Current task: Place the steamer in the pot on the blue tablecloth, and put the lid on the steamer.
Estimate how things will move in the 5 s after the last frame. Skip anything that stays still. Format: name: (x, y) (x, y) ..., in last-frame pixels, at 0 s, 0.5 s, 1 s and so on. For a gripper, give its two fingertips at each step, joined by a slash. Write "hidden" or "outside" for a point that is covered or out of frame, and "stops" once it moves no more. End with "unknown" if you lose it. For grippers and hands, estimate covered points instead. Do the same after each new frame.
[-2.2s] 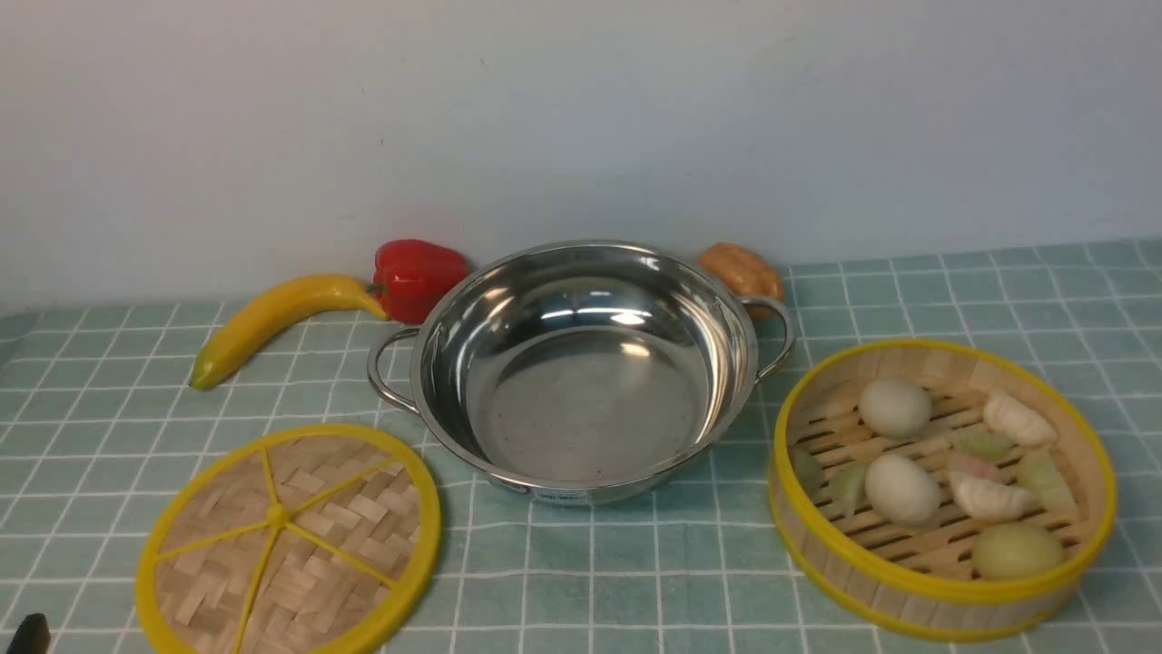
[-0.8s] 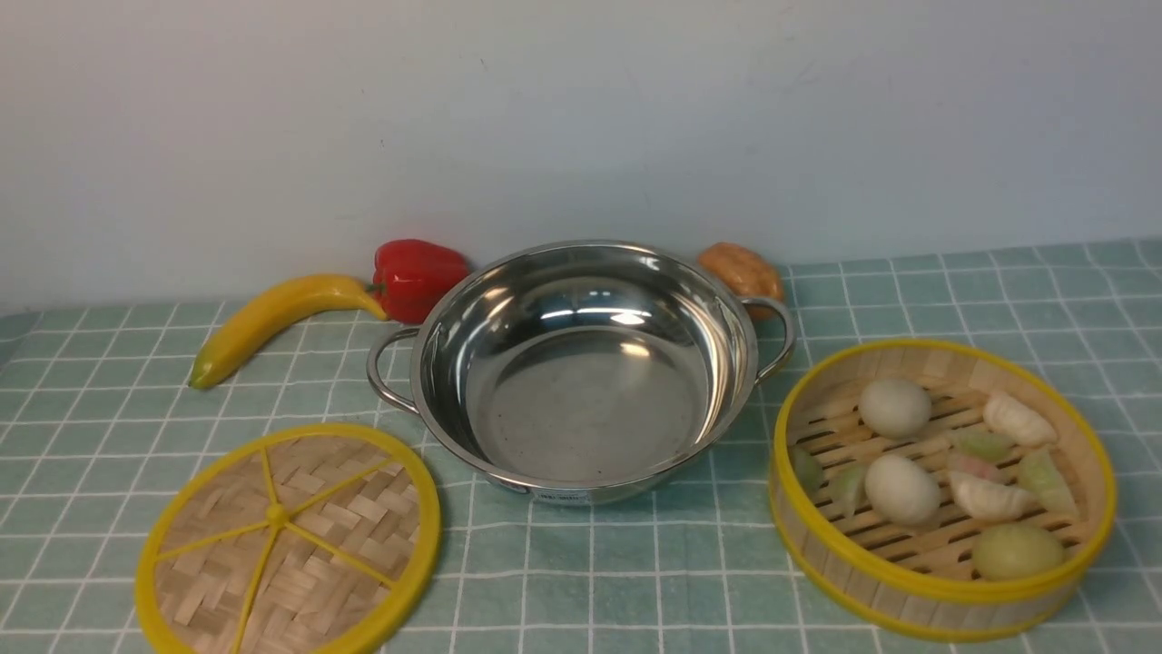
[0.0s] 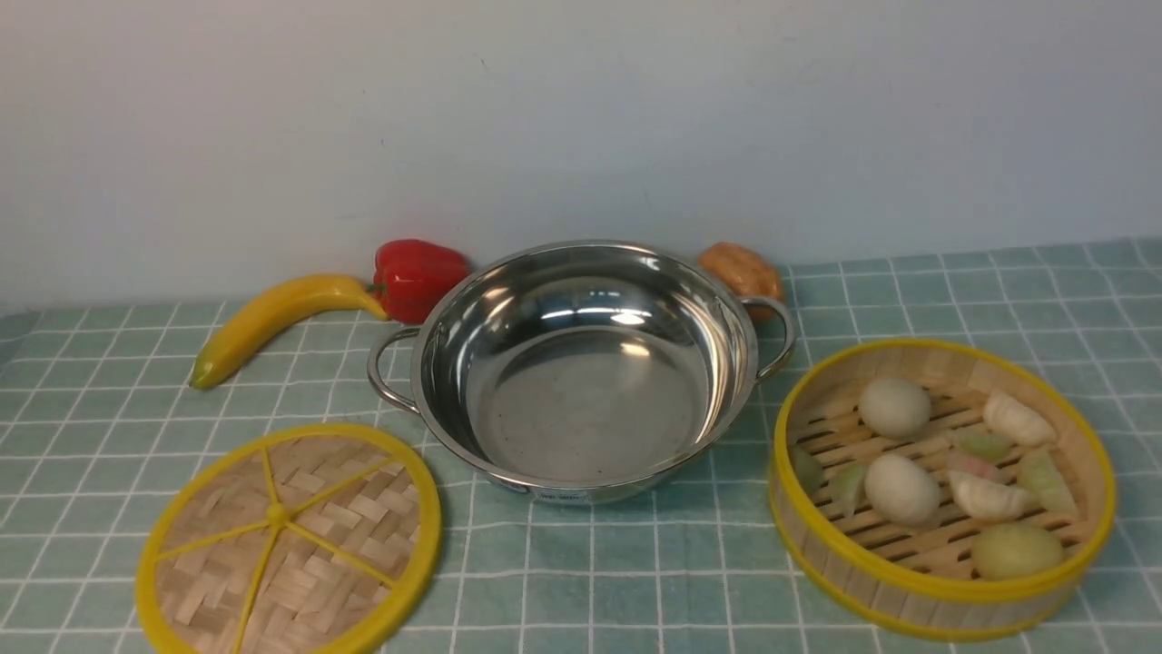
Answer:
bamboo steamer basket with food: (942, 489) (942, 489) (942, 489) (947, 497) (980, 501) (913, 433) (654, 293) (573, 295) (579, 333) (581, 357) (578, 360)
robot's left gripper: outside (187, 522)/(231, 510) (162, 484)/(207, 478) (153, 488)/(199, 483) (152, 494)/(197, 489) (146, 498)/(192, 494) (146, 497)/(192, 493) (146, 497)/(192, 493) (148, 488)/(193, 484) (148, 486)/(194, 482) (179, 473)/(222, 468)
robot's right gripper: outside outside (1122, 472)/outside (1084, 484)/(1125, 484) (1159, 500)/outside (1094, 311)/(1107, 311) (747, 223)/(756, 222) (688, 271)/(696, 270) (684, 311)/(692, 310) (693, 315)/(701, 314) (649, 296)/(696, 293)

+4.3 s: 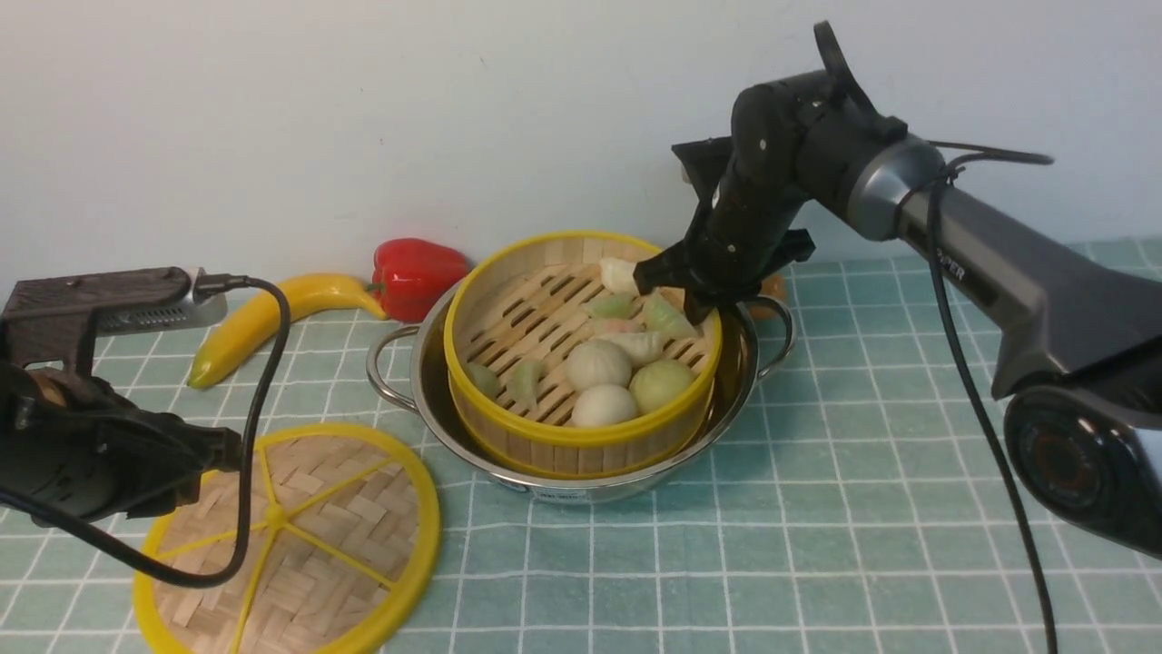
woven lid with yellow rim: (289, 543) (289, 543) (289, 543) (280, 549) (214, 256) (568, 332) (568, 331) (568, 329) (568, 336) stops
robot's left gripper: (148, 487)/(194, 483) (157, 469)/(202, 464) (232, 484)/(271, 480) (265, 518)/(284, 516) (192, 214)/(216, 215) (570, 278)/(587, 287) (574, 279)/(590, 288) (567, 285)/(584, 293) (570, 295)/(587, 303) stops
robot's right gripper: (694, 315)/(702, 314) (662, 314)/(692, 311) (662, 147)/(724, 143) outside outside outside stops

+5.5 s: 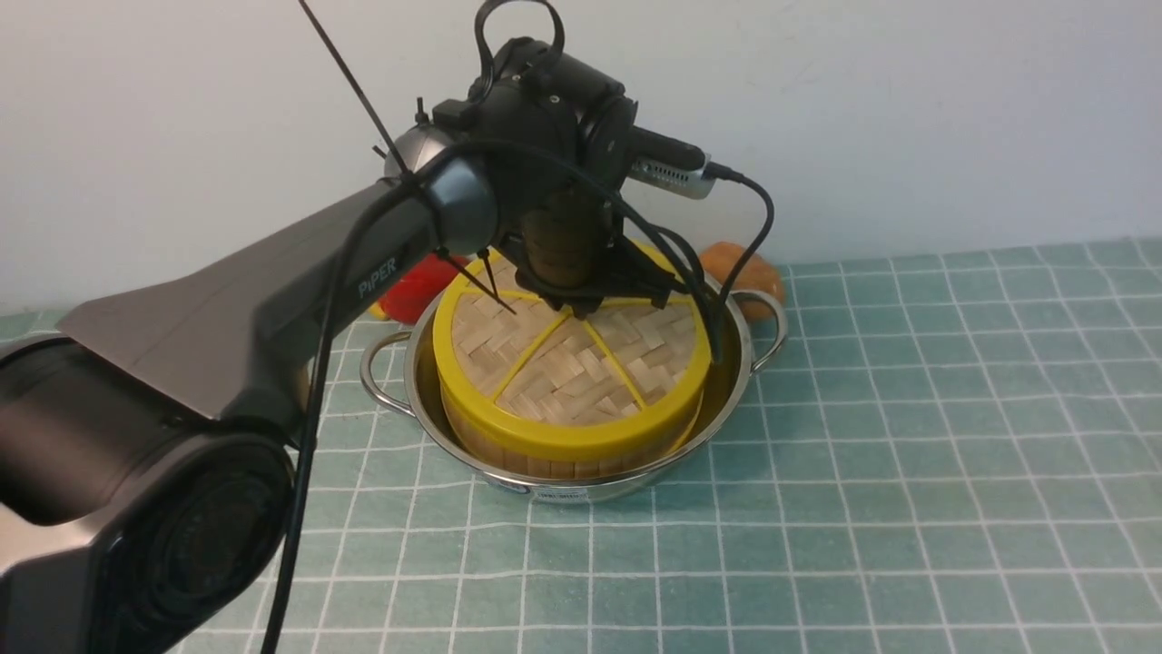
robot's left gripper: (570, 303)/(586, 309) (521, 164)/(606, 194) outside (153, 141)/(153, 141) (48, 323)/(54, 325) outside outside outside outside stops

